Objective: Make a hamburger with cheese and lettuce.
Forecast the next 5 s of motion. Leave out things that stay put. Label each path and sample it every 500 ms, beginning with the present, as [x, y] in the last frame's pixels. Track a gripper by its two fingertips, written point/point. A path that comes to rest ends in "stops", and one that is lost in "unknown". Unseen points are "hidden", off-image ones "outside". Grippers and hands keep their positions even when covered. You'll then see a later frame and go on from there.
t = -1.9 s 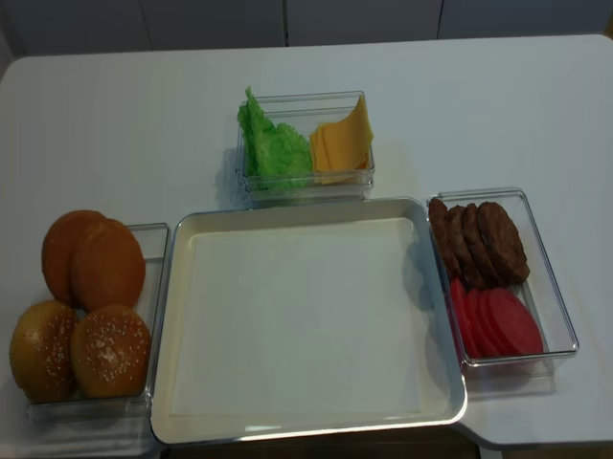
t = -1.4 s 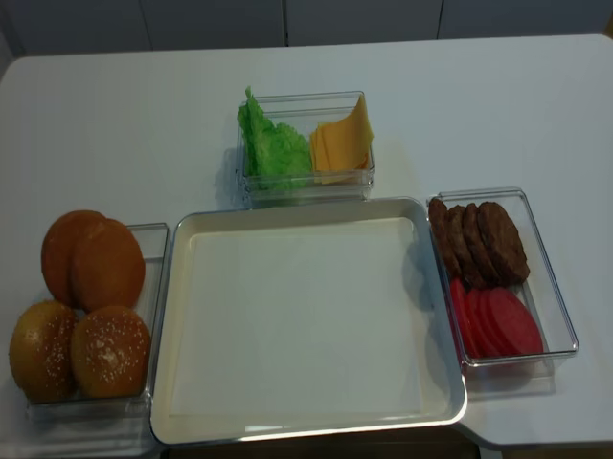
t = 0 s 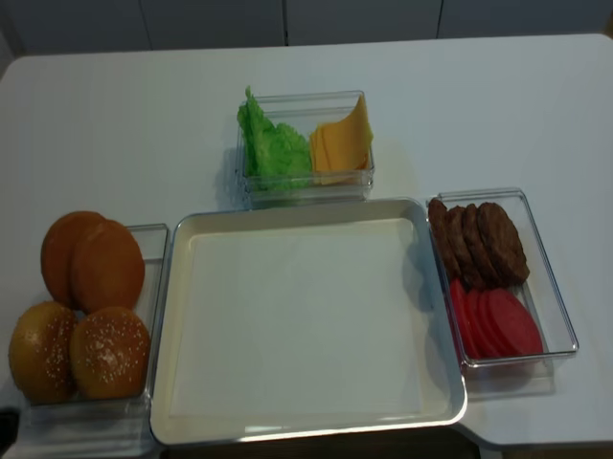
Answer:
black robot gripper: [15, 421]/[0, 440] [18, 345]/[0, 351] [27, 297]/[4, 296] [41, 272]/[12, 269] [55, 246]/[19, 241] [64, 243]/[28, 240] [70, 246]/[36, 246] [71, 245]/[36, 245] [69, 245]/[35, 247] [71, 249]/[37, 250] [73, 247]/[43, 248]

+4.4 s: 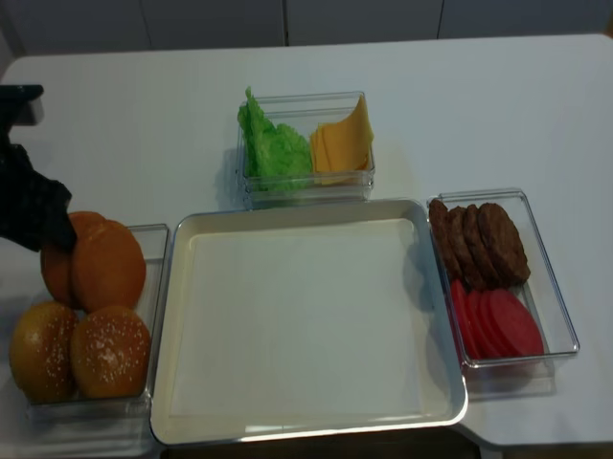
plain bottom bun: [75, 258] [75, 258] [76, 258] [77, 256] [74, 248] [66, 231] [52, 209] [72, 183] [134, 186] [189, 204] [233, 215]
black robot gripper: [71, 250]/[36, 251] [73, 247]/[42, 248] [72, 246]/[47, 246] [71, 244]/[50, 243] [68, 237]/[47, 236] [57, 222]/[37, 221] [41, 203]/[20, 201] [61, 178]/[39, 176] [122, 182]/[101, 186] [180, 201]/[163, 203] [228, 214]/[215, 208]

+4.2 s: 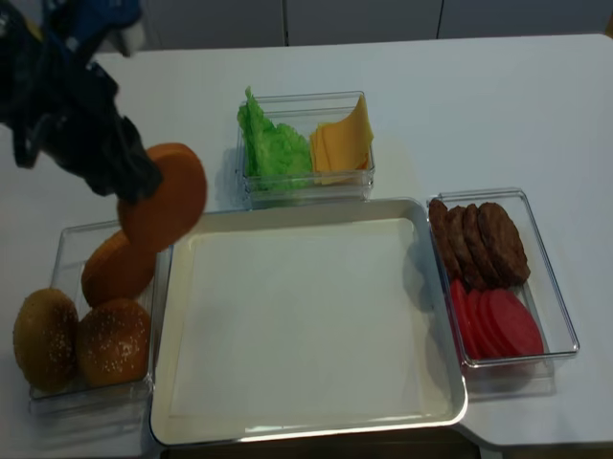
plain bottom bun: [163, 197] [207, 208] [250, 220] [294, 231] [301, 243] [307, 258] [309, 264] [308, 266] [307, 269] [307, 273] [309, 291]
black robot gripper: [151, 193]/[131, 201] [200, 206]/[184, 205] [248, 219]/[236, 210] [296, 232]/[288, 214] [303, 246]/[295, 227] [310, 263]/[303, 244] [312, 269]/[306, 250] [312, 272]/[306, 253] [313, 275]/[306, 256] [314, 284]/[306, 262] [318, 306]/[309, 275]

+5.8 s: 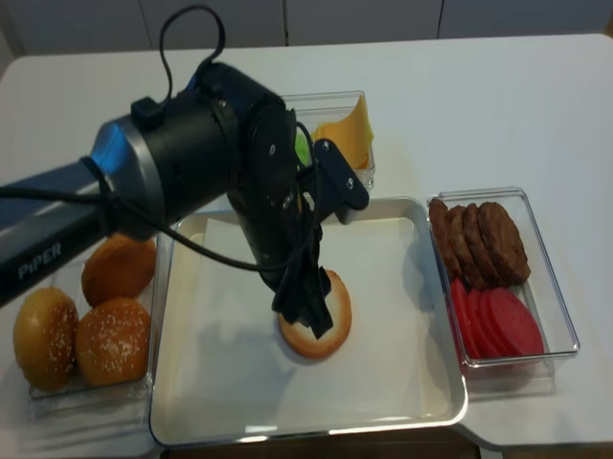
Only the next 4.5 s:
black robot gripper: [321, 336]/[290, 320] [312, 286]/[280, 273] [301, 248]/[277, 238] [238, 281]/[207, 276] [155, 337]/[118, 320] [94, 379]/[59, 331] outside outside outside outside

